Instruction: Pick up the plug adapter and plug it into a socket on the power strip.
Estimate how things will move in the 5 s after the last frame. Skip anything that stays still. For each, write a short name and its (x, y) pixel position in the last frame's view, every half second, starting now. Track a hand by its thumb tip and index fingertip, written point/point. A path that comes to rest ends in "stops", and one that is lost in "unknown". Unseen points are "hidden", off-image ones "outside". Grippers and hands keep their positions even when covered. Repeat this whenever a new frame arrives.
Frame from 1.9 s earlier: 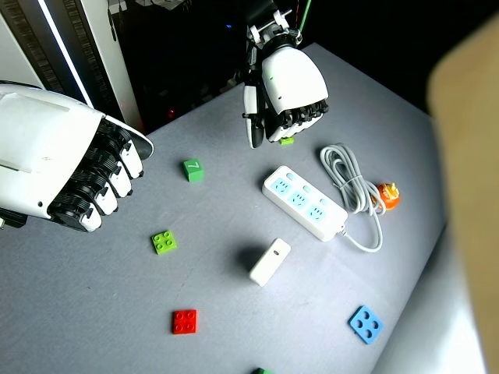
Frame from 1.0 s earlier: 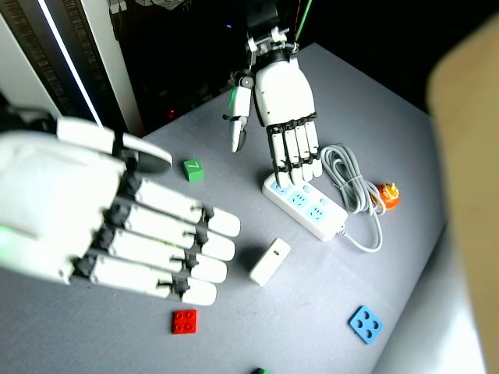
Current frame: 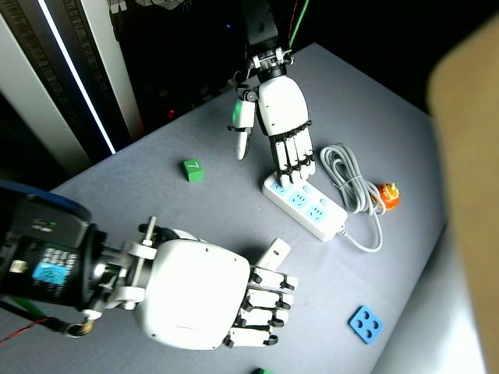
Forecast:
left robot hand: (211, 247)/(296, 284) (238, 241)/(313, 275) (254, 244)/(318, 276) (260, 246)/(321, 277) (263, 247)/(321, 275) (265, 249)/(321, 273) (266, 250)/(314, 269) (265, 251)/(296, 263) (262, 255)/(284, 262) (251, 247)/(274, 253) (266, 233)/(291, 238)

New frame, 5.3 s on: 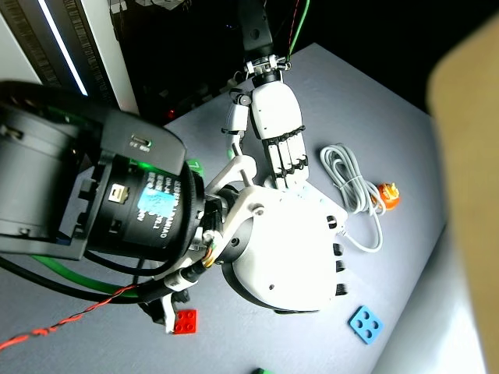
white plug adapter: hidden hidden hidden (310, 255) (326, 232) (324, 218) (323, 216) stops
left robot hand: (285, 223)/(313, 228) (294, 228)/(321, 233) (302, 232)/(329, 238) (310, 237)/(338, 244) (325, 216)/(352, 222) (321, 203)/(346, 209) (320, 200)/(345, 206) stops

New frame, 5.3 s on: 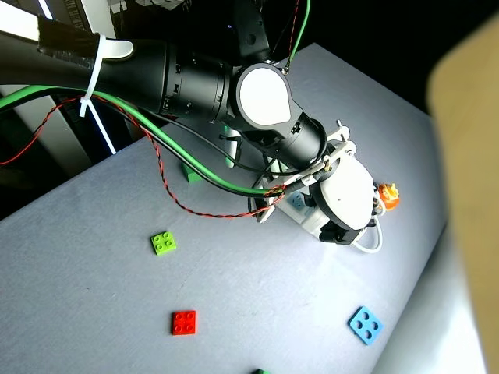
left robot hand: (320, 198)/(344, 204) (320, 198)/(344, 204) (320, 198)/(344, 204) (319, 197)/(343, 204) (315, 196)/(340, 203) (314, 196)/(339, 203) (312, 195)/(343, 203) (307, 193)/(350, 204) (310, 185)/(368, 199) (291, 181)/(361, 201) (224, 192)/(301, 226)
right robot hand: (231, 166)/(280, 194) (230, 167)/(279, 194) (228, 168)/(279, 195) (227, 168)/(278, 196) (226, 167)/(277, 196) (226, 165)/(276, 195) (226, 164)/(275, 195) (226, 164)/(275, 195) (225, 164)/(273, 196) (228, 165)/(276, 199) (239, 163)/(289, 203)

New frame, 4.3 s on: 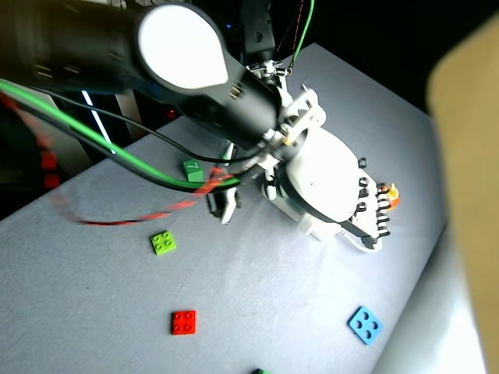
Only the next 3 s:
left robot hand: (318, 176)/(385, 191) (251, 188)/(325, 216) (186, 202)/(266, 243) (150, 207)/(231, 255) (155, 191)/(229, 240) (168, 173)/(227, 221) (175, 162)/(226, 210)
right robot hand: (223, 165)/(271, 197) (235, 164)/(284, 202) (254, 161)/(310, 203) (278, 154)/(349, 200) (290, 147)/(363, 189) (298, 140)/(355, 162) (303, 136)/(351, 146)

